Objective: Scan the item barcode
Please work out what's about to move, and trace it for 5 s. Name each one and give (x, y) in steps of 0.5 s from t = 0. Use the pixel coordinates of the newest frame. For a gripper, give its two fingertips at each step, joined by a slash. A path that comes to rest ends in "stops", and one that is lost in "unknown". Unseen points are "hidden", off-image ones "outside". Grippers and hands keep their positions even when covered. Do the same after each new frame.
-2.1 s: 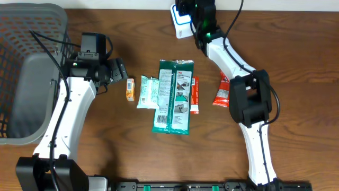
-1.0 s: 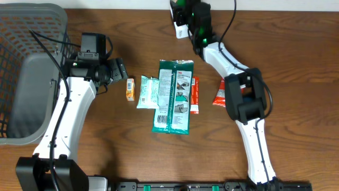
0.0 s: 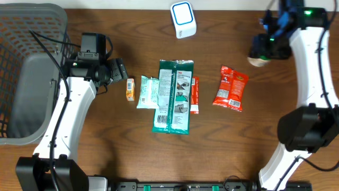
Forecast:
small jar with green lid: (260, 58) (277, 73) (285, 79) stops
red snack bag: (230, 89) (230, 89) (230, 89) (230, 89) (230, 89) (230, 89) (230, 89) (230, 89) (227, 90) (220, 92) (215, 94)
robot's left gripper: (100, 76)/(122, 69) (100, 76)/(122, 69) (100, 76)/(122, 69) (100, 76)/(122, 69) (100, 76)/(122, 69) (100, 76)/(122, 69) (99, 77)/(124, 69) (152, 69)/(153, 69) (203, 84)/(204, 84) (205, 86)/(206, 86) (207, 92)/(208, 92)
robot's right gripper: (255, 56)/(271, 58) (277, 74)/(291, 80) (277, 76)/(292, 81) (272, 81)/(290, 88) (283, 62)/(304, 70) (258, 60)/(278, 65) (230, 76)/(242, 77) (238, 80)/(238, 80) (232, 91)/(232, 91) (215, 96)/(215, 96) (237, 87)/(244, 89)

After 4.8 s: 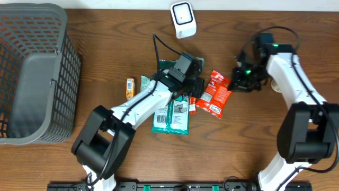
robot's left gripper: (205, 87)/(206, 87) (205, 97)/(206, 97) (212, 91)/(213, 91) (210, 98)/(210, 98) stops
robot's right gripper: (230, 88)/(234, 89) (233, 87)/(242, 91) (227, 92)/(236, 95) (220, 94)/(226, 97) (215, 97)/(219, 99) (215, 93)/(221, 95) (218, 88)/(225, 89) (218, 94)/(221, 95) (223, 94)/(234, 96) (221, 93)/(230, 95) (217, 92)/(225, 94)

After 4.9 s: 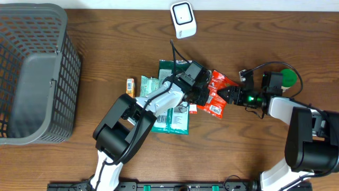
red snack bag: (217, 94) (217, 93) (219, 90) (226, 76) (213, 65) (204, 38) (199, 11) hidden (179, 2) (179, 2) (186, 6)
robot's left gripper: (207, 98)/(209, 98) (207, 97)/(208, 98) (201, 89)/(208, 91) (148, 56)/(160, 56) (100, 66)/(121, 62) stops
robot's right gripper: (218, 92)/(226, 94) (217, 93)/(221, 94) (219, 93)/(220, 93) (229, 75)/(229, 75) (206, 67)/(206, 67) (205, 32)/(205, 31) outside outside outside outside outside

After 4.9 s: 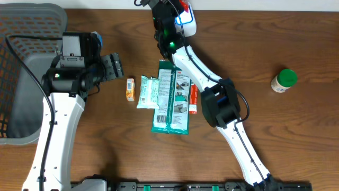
red snack bag: (180, 2) (210, 24) (239, 45) (256, 63) (251, 75) (248, 83) (249, 83) (251, 84) (252, 84) (258, 84) (265, 83)
robot's right gripper: outside outside (245, 29)/(245, 29) (251, 67)/(251, 67) (248, 80)/(258, 78) (243, 70)/(252, 69) (246, 82)/(253, 81) (240, 73)/(248, 73) (226, 83)/(233, 83) (240, 87)/(247, 87) (249, 86)/(255, 87)

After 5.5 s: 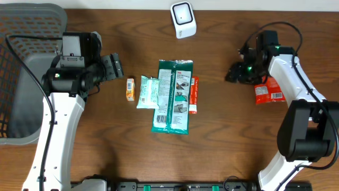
thin red stick sachet: (193, 95) (193, 95) (193, 95) (198, 94) (203, 93) (204, 93) (204, 93) (204, 93) (204, 93) (205, 91) (209, 88)
robot's right gripper: (226, 78)/(239, 80) (200, 80)/(212, 82) (186, 96)/(195, 95) (196, 98)/(203, 97) (203, 93)/(211, 91) (204, 92)/(208, 90) (210, 97)/(211, 96) (208, 97)/(212, 96) (208, 100)/(213, 99) (209, 101)/(209, 101) (215, 97)/(215, 97)

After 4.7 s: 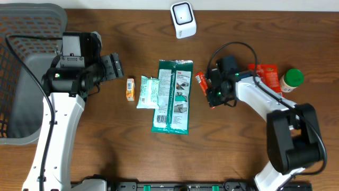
thin red stick sachet: (206, 90) (209, 88) (206, 89) (204, 78) (197, 46) (189, 14) (185, 1) hidden (189, 19) (191, 20) (193, 22)
robot's right gripper: (211, 99)/(211, 99) (210, 98)/(210, 98) (209, 103)/(209, 103) (213, 86)/(213, 86) (216, 50)/(216, 50) (211, 35)/(211, 35) (205, 16)/(205, 16) (205, 23)/(205, 23) (206, 23)/(206, 23) (201, 27)/(201, 27) (202, 28)/(202, 28)

